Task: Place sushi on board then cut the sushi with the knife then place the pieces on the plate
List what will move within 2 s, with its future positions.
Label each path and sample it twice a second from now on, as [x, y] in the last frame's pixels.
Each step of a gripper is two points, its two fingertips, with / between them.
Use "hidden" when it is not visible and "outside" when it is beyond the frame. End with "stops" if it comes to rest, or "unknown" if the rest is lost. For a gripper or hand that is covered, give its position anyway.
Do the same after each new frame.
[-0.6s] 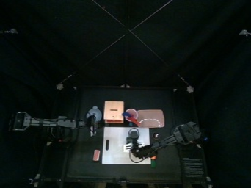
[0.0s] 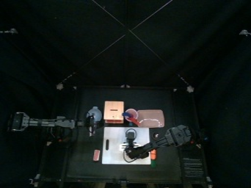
robot's right gripper: [123, 143]/[131, 143] [121, 144]/[130, 141] [124, 138]/[129, 130] [129, 132]/[132, 124] [133, 126]/[135, 118]

